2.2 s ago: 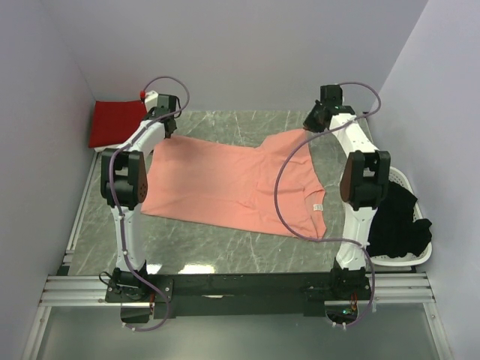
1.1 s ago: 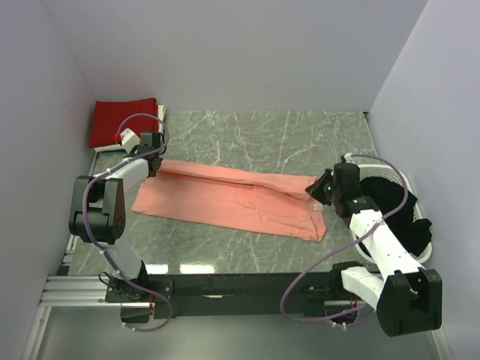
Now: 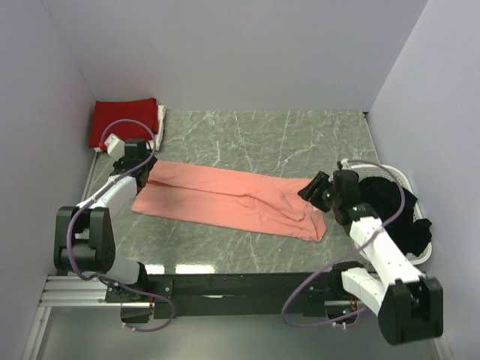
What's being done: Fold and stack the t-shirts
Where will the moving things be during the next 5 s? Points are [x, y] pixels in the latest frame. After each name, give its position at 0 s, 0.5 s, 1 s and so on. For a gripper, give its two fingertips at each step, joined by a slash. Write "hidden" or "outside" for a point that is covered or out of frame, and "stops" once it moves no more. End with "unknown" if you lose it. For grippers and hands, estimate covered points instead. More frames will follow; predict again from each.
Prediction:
salmon pink t-shirt: [231, 200] [231, 200] [232, 200] [233, 200] [233, 200] [233, 200] [233, 200] [233, 200] [230, 195] [226, 187] [226, 187]
robot's left gripper: [141, 169]/[149, 158] [169, 168]/[179, 159] [177, 170]/[187, 162] [186, 172]/[196, 166] [200, 175]/[210, 171] [202, 177]/[213, 173] [202, 177]/[212, 173] [194, 190]/[200, 188] [190, 209]/[193, 208] [211, 216]/[222, 213] [246, 169]/[264, 179]
robot's right gripper: [299, 192]/[308, 198] [280, 188]/[291, 192] [265, 200]/[276, 202] [255, 213]/[266, 214] [277, 193]/[288, 197] [281, 206]/[291, 210] [275, 220]/[285, 223] [280, 204]/[290, 208] [278, 179]/[287, 184] [269, 162]/[278, 165] [316, 128]/[327, 138]

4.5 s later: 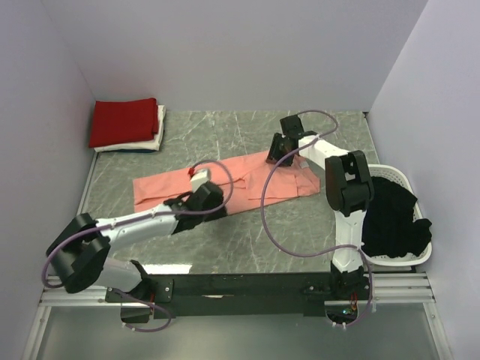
salmon pink t-shirt: [226, 187] [226, 187] [229, 185] [219, 179] [202, 171] [201, 170] [201, 170] [208, 174] [229, 183] [241, 185] [241, 185]
robot's left gripper: [213, 211]/[226, 208] [247, 170]/[264, 181] [264, 171]/[276, 185] [264, 152]/[282, 160] [222, 130]/[242, 128] [203, 96]/[226, 90] [149, 110]/[175, 100] [154, 132]/[179, 123] [172, 172]/[192, 163] [196, 229]/[206, 224] [219, 232]/[221, 232]
robot's right gripper: [268, 161]/[278, 164] [320, 129]/[331, 139] [315, 159]/[326, 168] [315, 144]/[326, 154] [254, 175]/[267, 180] [207, 188]/[221, 189] [161, 205]/[175, 203] [180, 215]/[194, 213] [230, 221]/[244, 221] [252, 224]/[266, 224] [264, 228]/[277, 229]

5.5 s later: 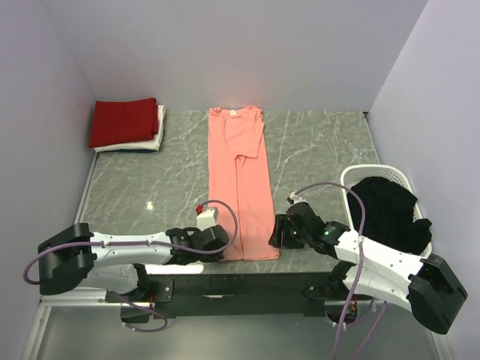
salmon pink t-shirt: [241, 185] [241, 185] [241, 185] [241, 186] [241, 190] [241, 192] [240, 177] [240, 169] [240, 166] stops
robot's left gripper: [221, 253]/[221, 253] [215, 255]/[217, 255] [203, 260]/[213, 258] [208, 257]/[216, 254] [213, 261]/[213, 261] [213, 257]/[213, 257] [214, 209]/[214, 209] [216, 184]/[216, 184] [217, 172]/[217, 172] [217, 169]/[217, 169] [210, 168]/[220, 162]
robot's right gripper: [270, 242]/[282, 242] [271, 250]/[281, 251] [274, 253]/[282, 255] [273, 252]/[277, 254] [275, 259]/[275, 259] [271, 263]/[271, 263] [266, 212]/[266, 212] [261, 187]/[261, 187] [263, 173]/[263, 173] [266, 170]/[266, 170] [263, 162]/[272, 167]

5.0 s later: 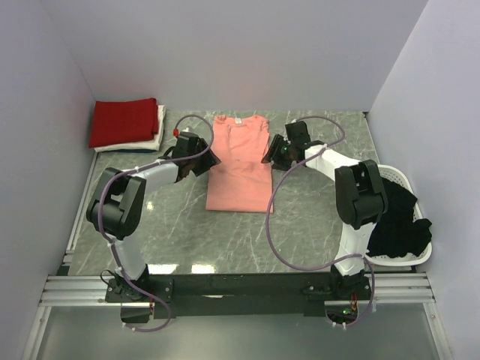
robot's left gripper: [210, 168]/[220, 161] [225, 162]/[225, 162] [222, 166]/[222, 166] [219, 165]/[220, 165] [216, 162]/[219, 160] [213, 200]/[213, 200] [210, 205]/[210, 205] [209, 202]/[209, 202] [208, 209]/[208, 209] [199, 212]/[206, 209] [207, 207]/[209, 206]
robot's right gripper: [263, 161]/[272, 166] [250, 163]/[254, 164] [253, 164]/[256, 165] [261, 162]/[264, 163] [266, 158]/[270, 159] [251, 201]/[255, 202] [262, 212]/[266, 213] [266, 206]/[270, 207] [268, 211]/[272, 212] [267, 209]/[275, 212] [265, 209]/[266, 209]

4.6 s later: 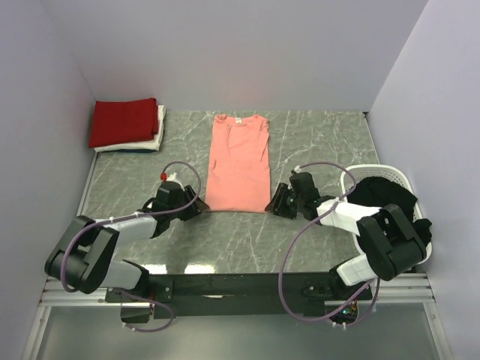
salmon pink t-shirt: [239, 164] [239, 164] [237, 180] [238, 192] [237, 178] [238, 171] [233, 160] stops
robot's left gripper: [200, 211]/[208, 207] [208, 207]/[208, 206] [205, 221]/[205, 221] [202, 230]/[202, 230] [205, 184]/[205, 184] [206, 148]/[206, 148] [199, 136]/[206, 130] [198, 130]/[200, 129] [209, 147]/[209, 147] [203, 145]/[206, 142] [192, 153]/[204, 144]
robot's right gripper: [266, 209]/[274, 212] [266, 209]/[266, 209] [274, 219]/[274, 219] [277, 231]/[277, 231] [269, 181]/[269, 181] [264, 148]/[264, 148] [258, 129]/[268, 136] [256, 128]/[261, 131] [245, 138]/[248, 141] [249, 136]/[253, 140] [254, 119]/[262, 127]

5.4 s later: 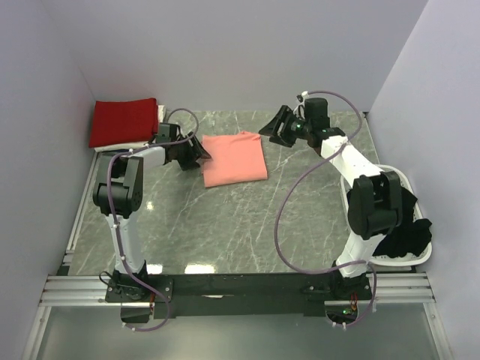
salmon pink t-shirt: [233, 159] [233, 159] [229, 155] [207, 143] [174, 131] [153, 112] [146, 110] [139, 110] [131, 117] stops
robot's left gripper: [199, 165]/[210, 157] [206, 164]/[212, 160] [211, 158]/[211, 158] [186, 132]/[186, 132] [155, 116]/[155, 116] [144, 89]/[144, 89] [134, 83]/[134, 83] [122, 88]/[122, 88] [89, 112]/[111, 108] [108, 105]/[129, 95] [180, 142]/[201, 136]
robot's right gripper: [260, 132]/[269, 139] [264, 142]/[273, 147] [264, 147]/[274, 151] [263, 155]/[273, 158] [258, 167]/[269, 169] [254, 174]/[265, 175] [253, 175]/[263, 176] [248, 175]/[259, 177] [245, 180]/[258, 181] [249, 179]/[265, 180] [255, 181]/[274, 181]

